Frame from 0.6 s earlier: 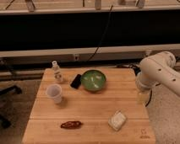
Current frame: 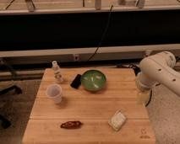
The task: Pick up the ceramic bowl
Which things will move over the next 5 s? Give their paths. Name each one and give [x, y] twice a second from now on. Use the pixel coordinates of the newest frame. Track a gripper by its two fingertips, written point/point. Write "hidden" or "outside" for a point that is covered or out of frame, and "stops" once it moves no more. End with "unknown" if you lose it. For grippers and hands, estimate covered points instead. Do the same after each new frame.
robot's right gripper: [139, 104]/[134, 84] [139, 104]/[134, 84] [139, 104]/[133, 84] [130, 98]/[124, 80] [124, 96]/[116, 79] [117, 97]/[109, 81] [115, 95]/[106, 81] [116, 94]/[107, 79] [115, 91]/[105, 77] stops

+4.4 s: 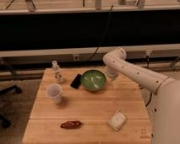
robot's right gripper: [114, 90]/[105, 76] [114, 90]/[105, 77] [114, 90]/[104, 77] [114, 89]/[104, 76] [113, 91]/[102, 79] [113, 90]/[102, 78] [113, 91]/[103, 79] stops

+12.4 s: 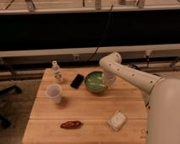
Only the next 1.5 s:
green ceramic bowl: [96, 82] [98, 81] [99, 81] [100, 80]
robot's right gripper: [108, 90]/[107, 89] [109, 84]/[108, 83] [110, 82]/[109, 82] [110, 82]/[109, 82]

